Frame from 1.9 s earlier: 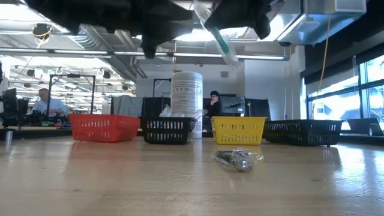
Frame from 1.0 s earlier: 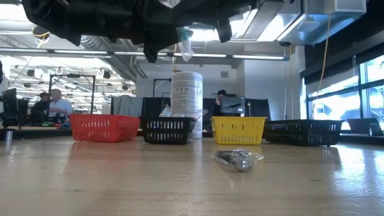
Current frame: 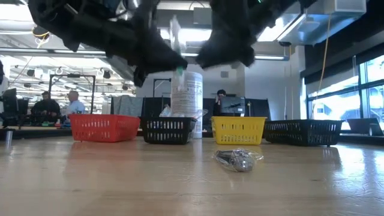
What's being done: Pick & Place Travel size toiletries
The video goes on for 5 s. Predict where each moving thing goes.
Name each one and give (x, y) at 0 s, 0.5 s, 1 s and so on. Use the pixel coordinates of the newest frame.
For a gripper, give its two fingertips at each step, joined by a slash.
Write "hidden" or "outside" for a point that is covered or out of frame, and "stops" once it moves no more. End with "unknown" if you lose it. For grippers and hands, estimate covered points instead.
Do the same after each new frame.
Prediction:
plastic-wrapped teal toothbrush: (178, 54) (177, 77) (176, 99) (176, 113) stops
plastic-wrapped metal nail clipper: (238, 160) (238, 160) (238, 160) (238, 160) (237, 160) (237, 160) (232, 158) (229, 158) (226, 154) (226, 137) (234, 102)
robot's left gripper: (187, 64)/(187, 63) (168, 109)/(168, 108) (161, 115)/(165, 113) (166, 98)/(171, 95) (171, 72)/(174, 65) (169, 66)/(171, 58) (169, 66)/(171, 58) (169, 67)/(171, 58) (165, 75)/(167, 67) (160, 70)/(160, 60) (155, 66)/(155, 56)
robot's right gripper: (195, 59)/(200, 66) (212, 77)/(220, 85) (212, 77)/(220, 84) (217, 72)/(223, 83) (236, 94)/(247, 115) (228, 145)/(248, 163) (213, 145)/(227, 157) (221, 153)/(221, 154) (216, 150)/(216, 150) (222, 125)/(222, 125) (225, 78)/(225, 78)

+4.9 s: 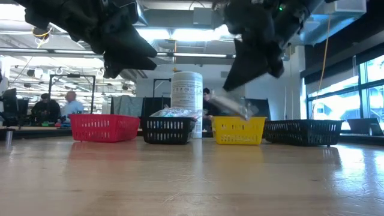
plastic-wrapped metal nail clipper: (232, 104) (238, 95) (237, 120) hidden hidden hidden hidden hidden hidden hidden hidden
robot's left gripper: (156, 67)/(156, 57) (154, 68)/(155, 57) (154, 69)/(155, 59) (155, 69)/(157, 63) (126, 33)/(126, 33) (101, 36)/(101, 36) (92, 31)/(92, 31) (93, 31)/(93, 31) (91, 33)/(91, 33) stops
robot's right gripper: (226, 92)/(226, 92) (233, 78)/(233, 78) (233, 111)/(233, 111) (231, 114)/(235, 113) (243, 63)/(244, 62) (264, 32)/(262, 34) (285, 36)/(284, 37) (294, 37)/(293, 37) (297, 46)/(296, 48) (300, 46)/(298, 47) (298, 52)/(296, 54)

